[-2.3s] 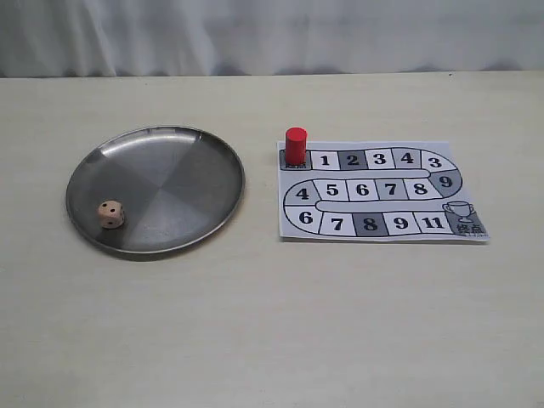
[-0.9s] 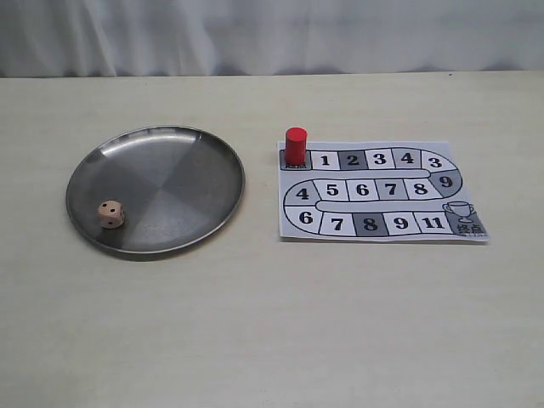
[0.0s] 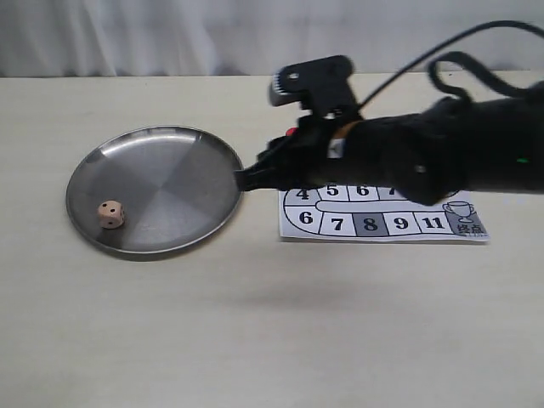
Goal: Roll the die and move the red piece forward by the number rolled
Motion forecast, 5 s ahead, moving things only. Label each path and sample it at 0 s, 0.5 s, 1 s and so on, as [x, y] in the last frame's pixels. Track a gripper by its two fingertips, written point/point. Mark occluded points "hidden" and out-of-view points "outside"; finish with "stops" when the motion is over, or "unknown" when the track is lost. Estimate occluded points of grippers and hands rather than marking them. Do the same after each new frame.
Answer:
round metal plate: [156, 190] [156, 190] [156, 190] [156, 190] [156, 190] [156, 190] [162, 185] [173, 178] stops
robot's right gripper: [260, 164]/[283, 156] [115, 206]/[155, 183] [89, 225]/[126, 199] [105, 204]/[110, 200] [217, 102]/[220, 100] [256, 157]/[260, 155] [73, 234]/[120, 200] [81, 183]/[111, 163] [234, 95]/[264, 79] [331, 169]/[358, 162] [322, 165]/[357, 155]

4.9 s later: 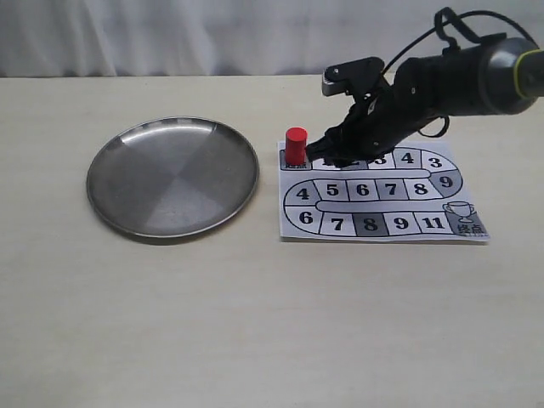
red cylinder piece: [296, 145] [296, 145] [296, 145] [296, 145] [296, 145] [296, 145] [296, 145] [296, 145] [296, 144] [299, 118] [316, 118]
robot's right gripper: [327, 158]/[354, 150] [322, 149]/[374, 133] [356, 151]/[367, 148] [363, 194]/[365, 193] [354, 212]/[357, 210] [352, 220]/[354, 218] [346, 194]/[349, 193] [274, 141]/[317, 123] [285, 153]/[305, 145] [288, 126]/[309, 118] [307, 108]/[329, 97]

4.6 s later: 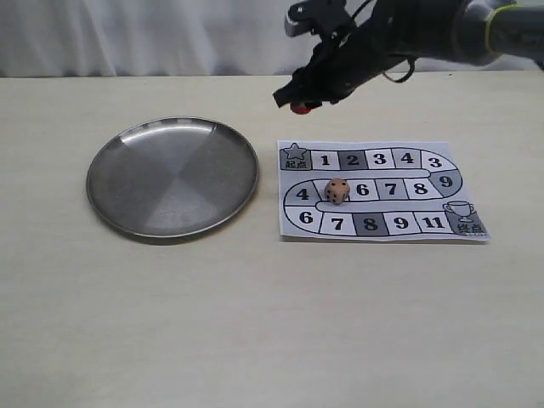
red cylinder piece: [302, 97] [320, 123] [321, 148] [324, 148] [363, 88] [355, 145] stops
robot's right gripper: [291, 103]/[313, 94] [308, 129]/[329, 119] [310, 160]/[330, 150] [314, 154]/[335, 145] [351, 94]/[375, 86] [343, 155]/[364, 148] [342, 156]/[364, 150] [344, 159]/[366, 153] [355, 73]/[386, 65] [472, 0]/outside outside

